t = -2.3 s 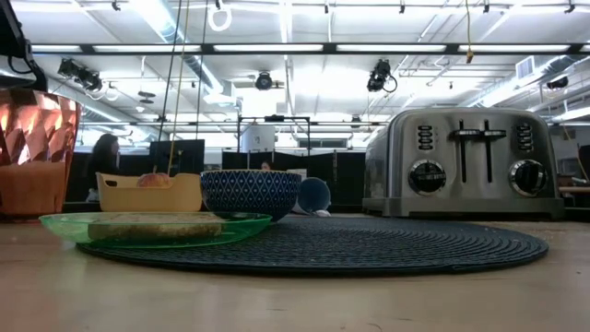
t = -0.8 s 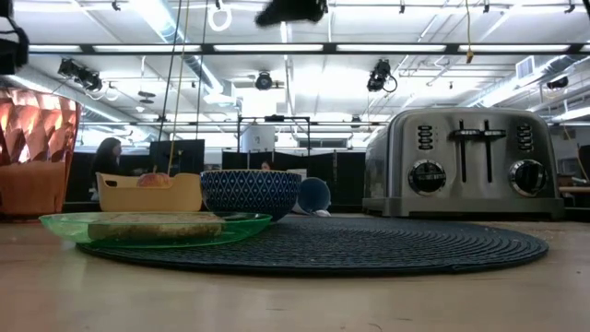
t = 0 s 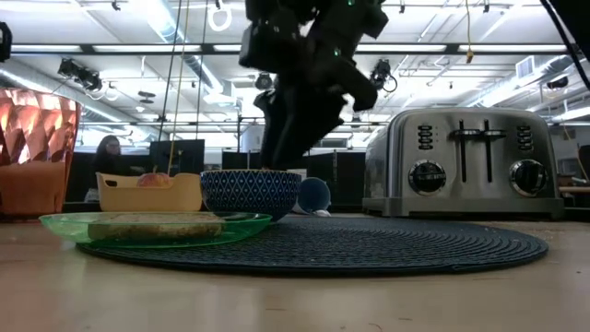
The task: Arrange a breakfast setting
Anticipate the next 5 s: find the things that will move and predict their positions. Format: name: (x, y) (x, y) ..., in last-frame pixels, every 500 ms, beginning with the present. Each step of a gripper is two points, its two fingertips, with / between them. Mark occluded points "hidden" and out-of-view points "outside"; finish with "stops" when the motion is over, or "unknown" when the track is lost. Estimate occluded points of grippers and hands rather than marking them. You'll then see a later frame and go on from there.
blue patterned bowl: (251, 196) (254, 196) (276, 186) (303, 177) (311, 191) (313, 196) stops
dark round woven placemat: (313, 243) (318, 245) (325, 246) stops
robot's right gripper: (276, 168)/(262, 167) (282, 197)/(272, 194) (279, 196)/(278, 196) (341, 167)/(339, 167) (341, 194)/(339, 194) (346, 195)/(335, 194) (341, 79)/(323, 92) (311, 92)/(316, 93) (315, 163)/(315, 154) (310, 188)/(309, 178) (308, 187)/(308, 179)

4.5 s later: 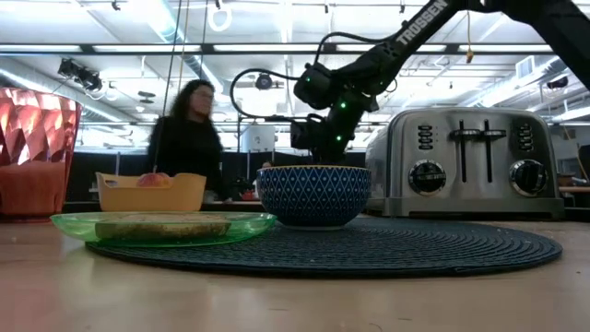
light blue cup: hidden hidden hidden hidden hidden hidden (327, 184) (332, 170) (338, 152) (374, 132) (458, 108)
robot's right gripper: (310, 188)/(309, 178) (308, 187)/(308, 179) (308, 186)/(308, 182) (310, 188)/(310, 187) (313, 187)/(312, 186) (320, 188)/(320, 187) (332, 182)/(332, 182) (347, 174)/(347, 174) (352, 156)/(352, 156) (367, 135)/(368, 135) (415, 101)/(414, 101)

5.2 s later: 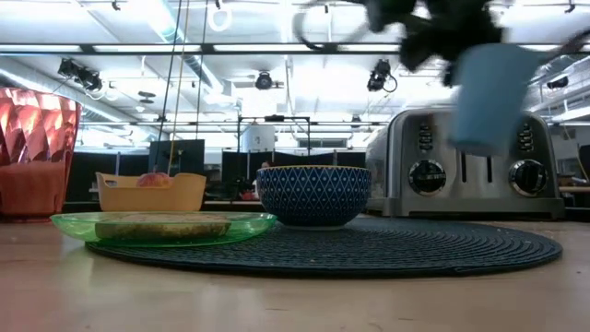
light blue cup: (491, 99) (588, 155) hidden hidden (588, 161) hidden hidden hidden hidden hidden hidden
robot's right gripper: (487, 98)/(486, 99) outside outside outside outside outside outside/(586, 69) outside outside outside outside

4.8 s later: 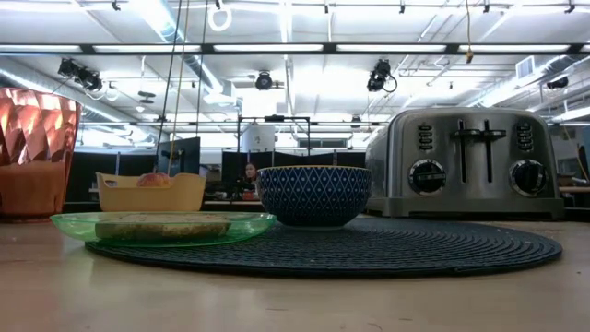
spoon with lavender handle: hidden hidden hidden hidden hidden hidden hidden hidden hidden (539, 3) (434, 18)
robot's right gripper: outside outside outside outside outside outside outside outside outside outside (451, 12)/(449, 13)

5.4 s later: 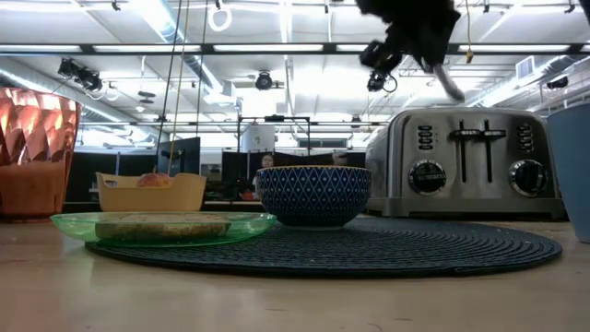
spoon with lavender handle: (443, 79) (434, 132) (425, 184) (473, 214) (444, 222) (438, 223) (432, 223) (426, 223) (426, 223) (428, 224) (434, 225)
robot's right gripper: (436, 66)/(434, 68) (431, 136)/(429, 138) (410, 157)/(408, 158) (426, 195)/(424, 196) (417, 217)/(414, 218) (411, 220)/(399, 224) (417, 164)/(407, 170) (403, 161)/(416, 164) (409, 210)/(433, 211) (410, 230)/(433, 231) (416, 231)/(430, 231)

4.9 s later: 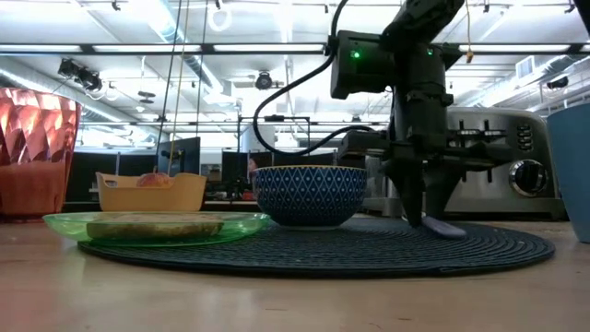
pink faceted tumbler: (31, 154) (31, 154) (31, 154) (31, 154) (31, 154) (31, 154) (31, 154) (31, 154) (32, 154) (43, 151) (92, 136)
robot's left gripper: outside outside outside outside outside (77, 51)/(68, 30) (65, 62)/(59, 44) (51, 84)/(43, 71) (24, 121)/(20, 117) (40, 123)/(38, 122) (70, 111)/(70, 111)
robot's right gripper: (416, 231)/(431, 232) (415, 229)/(430, 230) (412, 228)/(425, 230) (407, 224)/(428, 227) (380, 113)/(397, 123) (349, 37)/(359, 51) outside/(336, 11) outside/(335, 14) (325, 3)/(331, 17) outside/(325, 5) outside

